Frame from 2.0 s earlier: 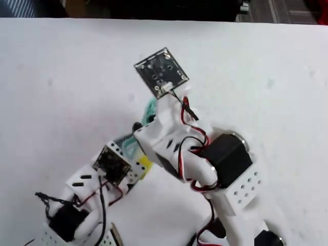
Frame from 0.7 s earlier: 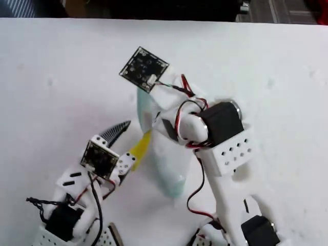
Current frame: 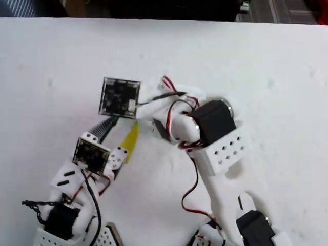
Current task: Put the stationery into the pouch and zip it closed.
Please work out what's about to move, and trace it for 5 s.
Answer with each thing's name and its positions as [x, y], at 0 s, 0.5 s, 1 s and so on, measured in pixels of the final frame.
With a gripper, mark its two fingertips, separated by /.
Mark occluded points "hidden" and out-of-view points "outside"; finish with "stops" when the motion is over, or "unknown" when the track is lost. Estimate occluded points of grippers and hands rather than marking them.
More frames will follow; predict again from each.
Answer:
clear pouch with teal zipper: [173, 126] [177, 131] [180, 139] [184, 141] [186, 140] [184, 143] [181, 146] [156, 132] [116, 105] [129, 131] [136, 139]
left gripper: [119, 115]/[138, 121] [115, 119]/[141, 142] [140, 134]/[156, 154] [160, 144]/[170, 161] [167, 145]/[176, 158] [168, 146]/[175, 156] [170, 147]/[173, 154] [147, 131]/[153, 135] [109, 102]/[119, 105] [159, 133]/[162, 141] [175, 146]/[177, 155]
right gripper: [151, 115]/[154, 110] [160, 124]/[163, 118] [168, 134]/[172, 129] [174, 138]/[178, 133] [175, 136]/[179, 131] [173, 139]/[176, 134] [170, 142]/[174, 136] [162, 135]/[175, 117] [151, 122]/[179, 83] [172, 89]/[205, 75] [149, 109]/[173, 95]

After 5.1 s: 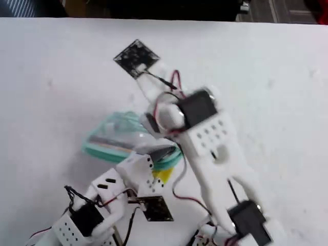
clear pouch with teal zipper: [136, 139] [141, 139] [142, 139] [133, 122] [134, 116] [147, 123] [150, 126] [148, 125] [148, 125] [150, 130] [146, 125]
orange pen: [117, 148] [119, 154] [119, 154] hidden hidden hidden hidden hidden hidden hidden hidden
dark brown pen: [118, 143] [119, 150] [119, 150] hidden hidden hidden hidden hidden hidden hidden hidden
pale grey pen: [121, 138] [121, 144] [121, 145] hidden hidden hidden hidden hidden hidden hidden hidden
left gripper: [176, 148]/[178, 156] [176, 148]/[178, 156] [175, 147]/[177, 155] [152, 120]/[157, 126] [139, 111]/[147, 116] [151, 123]/[160, 128] [157, 124]/[165, 131] [155, 123]/[163, 130] [155, 122]/[163, 130] [154, 122]/[167, 133] [144, 120]/[159, 128]
right gripper: [142, 115]/[164, 100] [133, 122]/[144, 114] [133, 101]/[139, 97] [174, 94]/[180, 90] [200, 132]/[230, 116] [193, 155]/[233, 117] [179, 143]/[207, 104] [168, 128]/[192, 100] [165, 123]/[182, 104] [167, 118]/[174, 110] [171, 119]/[176, 115]

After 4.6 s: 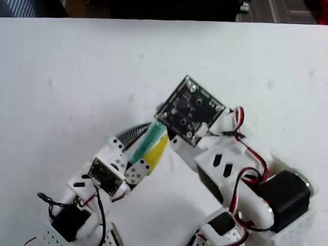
clear pouch with teal zipper: [151, 131] [145, 124] [139, 117] [138, 117] [138, 117] [137, 116] [136, 115] [136, 114] [136, 111] [140, 115] [145, 113]
orange pen: hidden hidden [139, 145] hidden hidden hidden hidden hidden [133, 138] [139, 139] [143, 134]
left gripper: [153, 122]/[169, 134] [142, 120]/[157, 126] [131, 118]/[145, 119] [131, 118]/[145, 119] [131, 118]/[145, 119] [129, 118]/[143, 120] [128, 117]/[143, 121] [129, 116]/[146, 122] [123, 117]/[135, 116] [130, 122]/[142, 121] [132, 122]/[143, 122]
right gripper: [167, 117]/[173, 112] [172, 120]/[177, 115] [177, 123]/[182, 119] [176, 165]/[204, 125] [153, 145]/[183, 106] [143, 125]/[169, 94] [145, 114]/[159, 99] [152, 106]/[160, 96] [159, 89]/[168, 79] [159, 78]/[166, 70] [174, 72]/[180, 67]

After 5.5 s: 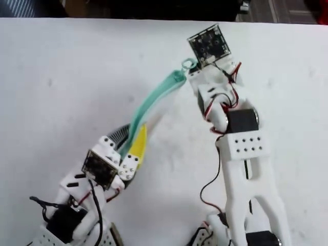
clear pouch with teal zipper: [149, 115] [150, 114] [145, 108] [147, 99] [153, 90] [168, 108] [169, 119] [169, 130] [168, 133] stops
orange pen: [147, 133] [148, 132] [142, 129] hidden hidden hidden [156, 123] [157, 137] [158, 141] [159, 143] [159, 143]
dark brown pen: hidden hidden hidden hidden hidden hidden [154, 121] [153, 133] [154, 137] stops
pale grey pen: hidden hidden hidden hidden hidden hidden [153, 117] [152, 128] [152, 131] stops
green and white glue stick: hidden hidden hidden hidden hidden hidden [141, 117] [139, 124] [139, 127] stops
small teal and white eraser: hidden hidden hidden hidden hidden hidden [134, 112] [133, 116] [133, 118] stops
left gripper: [133, 123]/[145, 124] [134, 122]/[146, 124] [130, 114]/[142, 113] [142, 97]/[151, 98] [163, 75]/[169, 80] [198, 96]/[201, 103] [198, 114]/[203, 123] [175, 122]/[191, 140] [114, 107]/[125, 114] [86, 100]/[93, 102] [107, 108]/[111, 109]
right gripper: [193, 63]/[199, 59] [195, 61]/[201, 58] [230, 85]/[238, 83] [242, 104]/[250, 103] [238, 120]/[245, 120] [238, 123]/[244, 123] [240, 123]/[246, 123] [240, 123]/[246, 123] [240, 123]/[246, 123] [239, 125]/[245, 125] [236, 129]/[242, 129]

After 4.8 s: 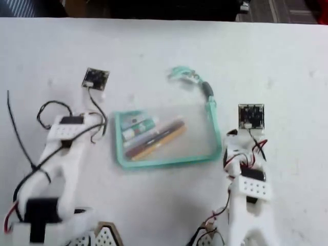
left gripper: [100, 105]/[106, 107] [116, 112]/[120, 113] [119, 111]/[124, 112] [123, 110]/[127, 111] [73, 78]/[79, 79] [55, 72]/[61, 73] [51, 70]/[58, 71] [41, 75]/[47, 76] [26, 106]/[31, 109] [13, 153]/[19, 158] [20, 175]/[26, 180]
right gripper: [237, 129]/[243, 129] [234, 131]/[240, 131] [232, 128]/[238, 128] [231, 126]/[236, 125] [225, 126]/[230, 125] [223, 126]/[228, 125] [239, 111]/[245, 110] [267, 95]/[274, 95] [272, 116]/[279, 116] [262, 156]/[269, 155] [250, 173]/[256, 172]

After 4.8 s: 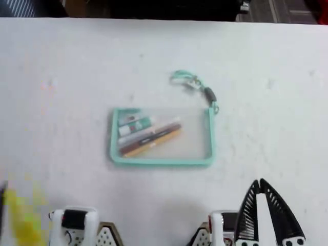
left gripper: [5, 181]/[11, 188] [42, 165]/[48, 169] [79, 148]/[85, 151] [101, 144]/[106, 146] [101, 151]/[106, 153] [101, 151]/[106, 153] [101, 151]/[106, 153] [99, 151]/[104, 153] stops
right gripper: [256, 180]/[262, 178] [240, 163]/[247, 162] [223, 146]/[231, 145] [212, 144]/[220, 143] [211, 161]/[218, 160] [207, 168]/[214, 166] [204, 169]/[211, 167] [204, 168]/[211, 166] [206, 168]/[212, 166] [210, 168]/[216, 166] [213, 168]/[220, 167]

